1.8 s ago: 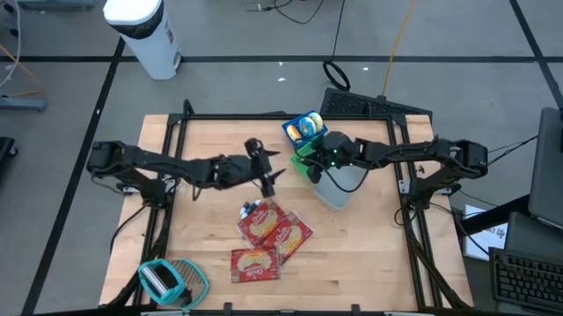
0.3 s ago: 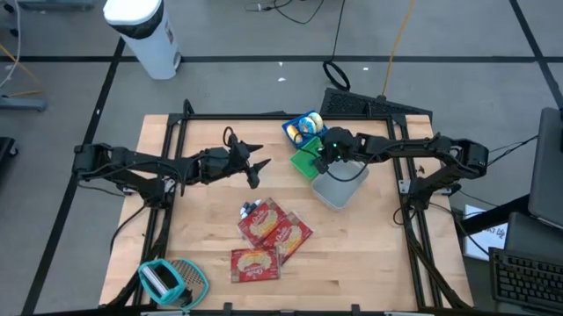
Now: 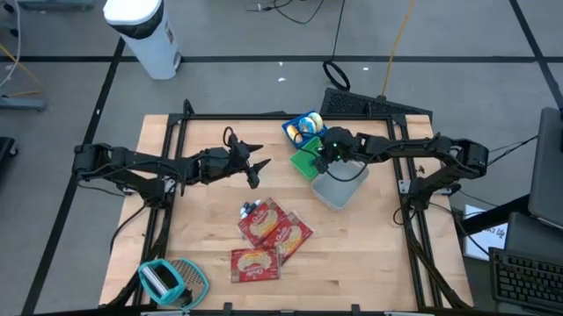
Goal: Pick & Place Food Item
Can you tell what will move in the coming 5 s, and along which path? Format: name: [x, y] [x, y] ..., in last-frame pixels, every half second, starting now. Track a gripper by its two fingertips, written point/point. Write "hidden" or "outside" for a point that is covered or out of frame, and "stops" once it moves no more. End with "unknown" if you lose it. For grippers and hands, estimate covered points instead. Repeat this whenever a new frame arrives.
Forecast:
robot's left gripper: [264, 146]/[271, 159] [264, 146]/[271, 159] [264, 146]/[271, 159] [264, 146]/[271, 158] [266, 147]/[272, 160] [263, 179]/[266, 192] [236, 193]/[242, 205] [235, 200]/[241, 212] [243, 193]/[250, 205] [247, 180]/[255, 190] [251, 180]/[261, 187]
robot's right gripper: [318, 150]/[320, 148] [316, 154]/[318, 151] [311, 154]/[316, 148] [302, 173]/[303, 164] [309, 191]/[308, 181] [323, 192]/[322, 182] stops

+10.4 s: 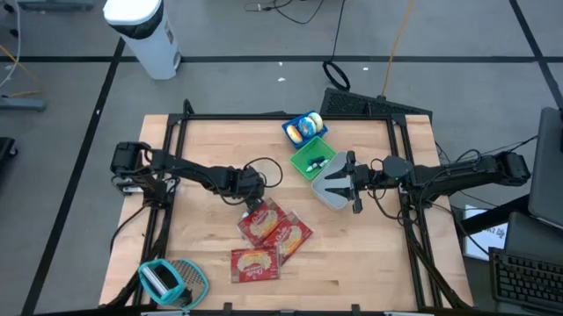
white marker with purple cap: [249, 210] hidden hidden hidden [291, 174] [295, 173] stops
robot's left gripper: [246, 184]/[255, 194] [247, 188]/[254, 196] [253, 188]/[254, 191] [279, 174]/[279, 177] [288, 169]/[288, 173] [288, 169]/[288, 172] [289, 169]/[289, 173] [288, 170]/[289, 174] [284, 177]/[284, 184] [245, 216]/[236, 221] [241, 216]/[232, 221]
robot's right gripper: [326, 188]/[325, 178] [326, 188]/[325, 178] [326, 188]/[325, 178] [319, 169]/[322, 161] [301, 174]/[303, 164] [287, 177]/[289, 167] [287, 176]/[288, 171] [288, 175]/[288, 172] [292, 173]/[292, 170] stops

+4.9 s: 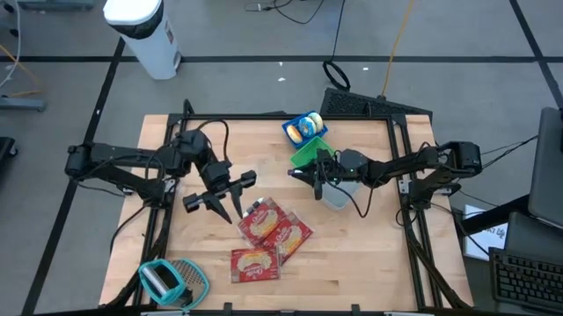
white marker with purple cap: [298, 173] [301, 175] [327, 200] [345, 218] [351, 225] [356, 233] [319, 187] [316, 164] [316, 162] [316, 158] [317, 154]
robot's left gripper: [241, 218]/[231, 223] [264, 187]/[259, 193] [264, 166]/[262, 172] [262, 159]/[262, 164] [262, 155]/[262, 161] [262, 155]/[262, 161] [262, 155]/[262, 161] [262, 157]/[263, 163] [263, 160]/[263, 165] [261, 170]/[261, 176] [250, 204]/[250, 211]
robot's right gripper: [292, 173]/[293, 170] [294, 176]/[294, 173] [315, 198]/[313, 195] [352, 231]/[347, 229] [363, 241]/[358, 239] [355, 239]/[351, 237] [308, 178]/[308, 175] [314, 158]/[316, 156] [311, 153]/[315, 148] [308, 163]/[310, 154] [310, 187]/[309, 176]

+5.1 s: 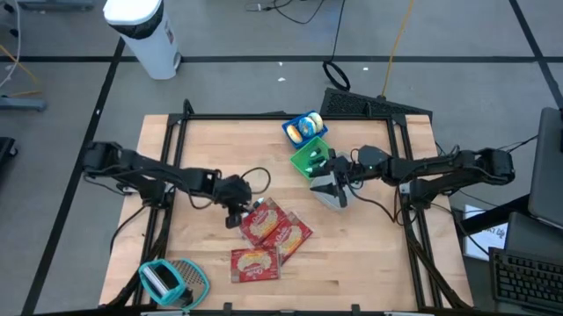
white marker with black cap: [255, 205] [255, 205] [255, 205] [266, 188] [276, 177] [280, 177] [280, 177] [280, 177] [280, 178] [281, 178] hidden
white marker with green cap: [249, 211] hidden hidden hidden hidden hidden hidden hidden hidden hidden [259, 176]
robot's left gripper: [248, 205]/[248, 212] [246, 209]/[247, 215] [246, 207]/[247, 211] [254, 183]/[254, 188] [278, 171]/[278, 175] [278, 171]/[278, 175] [278, 172]/[278, 176] [278, 176]/[277, 180] [277, 177]/[278, 185] [278, 177]/[279, 194] [268, 161]/[270, 176]
robot's right gripper: [310, 187]/[309, 176] [310, 187]/[309, 176] [310, 187]/[309, 176] [305, 183]/[305, 172] [291, 178]/[291, 169] [275, 182]/[275, 172] [275, 179]/[275, 175] [275, 180]/[275, 176] [276, 178]/[275, 175] [277, 177]/[277, 175] [302, 160]/[304, 157]

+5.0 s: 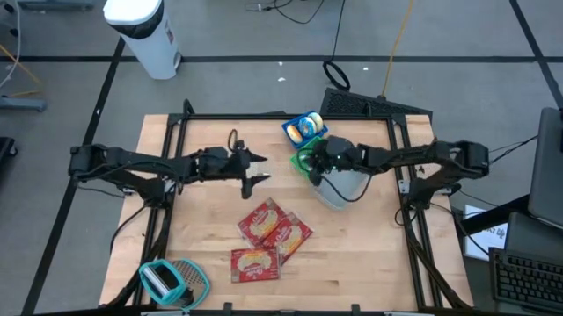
white marker with green cap: [259, 176] [259, 176] [259, 176] [259, 176] [259, 176] [260, 177] [261, 177] [266, 174] [276, 167] [296, 173] [296, 175]
robot's left gripper: [268, 161]/[270, 176] [265, 158]/[269, 173] [265, 158]/[269, 173] [265, 159]/[269, 174] [259, 168]/[262, 183] [260, 172]/[263, 185] [261, 173]/[264, 185] [261, 176]/[262, 179] [276, 166]/[277, 170] [287, 170]/[288, 174] [289, 173]/[290, 176]
robot's right gripper: [302, 160]/[304, 157] [312, 154]/[315, 151] [311, 154]/[314, 151] [309, 156]/[316, 148] [309, 156]/[316, 148] [306, 158]/[312, 150] [306, 158]/[312, 150] [305, 160]/[311, 151] [296, 167]/[301, 159] [289, 177]/[290, 168] [289, 183]/[289, 173]

